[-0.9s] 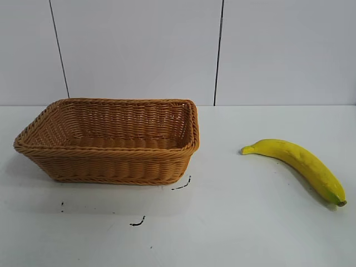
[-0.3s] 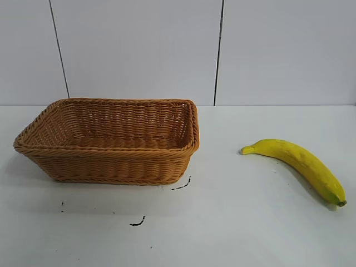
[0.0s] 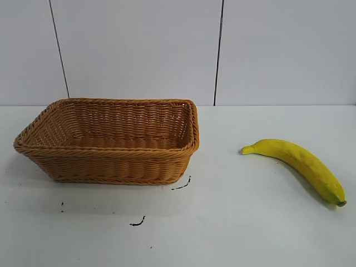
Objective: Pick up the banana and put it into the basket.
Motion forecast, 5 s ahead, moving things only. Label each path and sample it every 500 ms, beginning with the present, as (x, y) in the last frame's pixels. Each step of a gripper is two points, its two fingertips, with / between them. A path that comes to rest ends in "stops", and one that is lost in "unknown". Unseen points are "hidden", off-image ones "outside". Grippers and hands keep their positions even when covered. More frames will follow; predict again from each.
yellow banana: (301, 165) (301, 165) (301, 165) (301, 165) (301, 165) (301, 165) (311, 132) (309, 85) (243, 61) (139, 64) (118, 107)
robot's right gripper: outside outside (326, 86)/outside (302, 135)/(331, 130) (290, 166)/(317, 161) (300, 167)/(312, 164) (314, 118)/(327, 116) (294, 68)/(307, 65) (193, 65)/(202, 58) (111, 91)/(119, 81) (113, 133)/(120, 122)

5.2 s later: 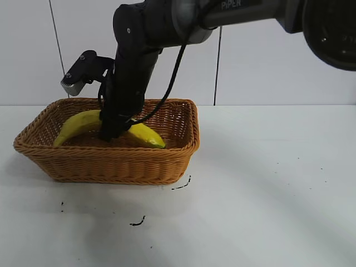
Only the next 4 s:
yellow banana: (110, 129) (118, 143) stops
robot's right gripper: (111, 136)/(120, 121) (108, 97)/(133, 82) (200, 82)/(227, 79) (292, 83)/(322, 82) (312, 77)/(345, 77) outside outside stops

